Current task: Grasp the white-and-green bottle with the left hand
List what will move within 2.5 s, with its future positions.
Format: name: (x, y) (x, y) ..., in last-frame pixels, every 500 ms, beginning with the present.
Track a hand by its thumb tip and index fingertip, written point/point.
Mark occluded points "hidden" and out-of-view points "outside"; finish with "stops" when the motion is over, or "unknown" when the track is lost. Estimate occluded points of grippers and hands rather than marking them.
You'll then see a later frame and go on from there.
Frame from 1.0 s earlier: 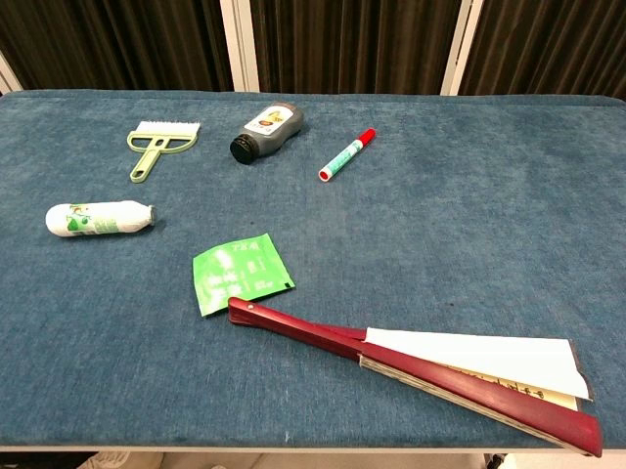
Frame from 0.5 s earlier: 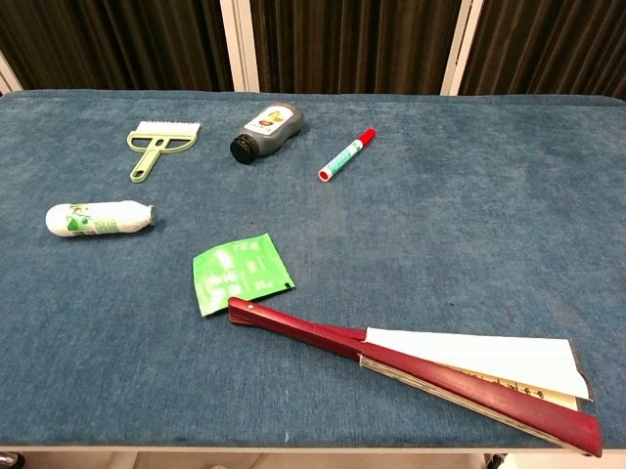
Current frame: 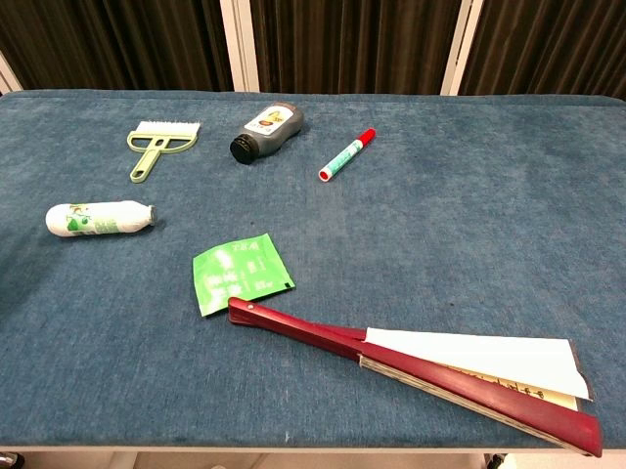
white-and-green bottle: (100, 218) (100, 218) (100, 218) (100, 218) (96, 215) (64, 150)
left robot hand: outside (85, 246)/(126, 167) (94, 235)/(132, 165) (90, 233)/(122, 184) (87, 229)/(105, 197) (54, 165)/(71, 132)

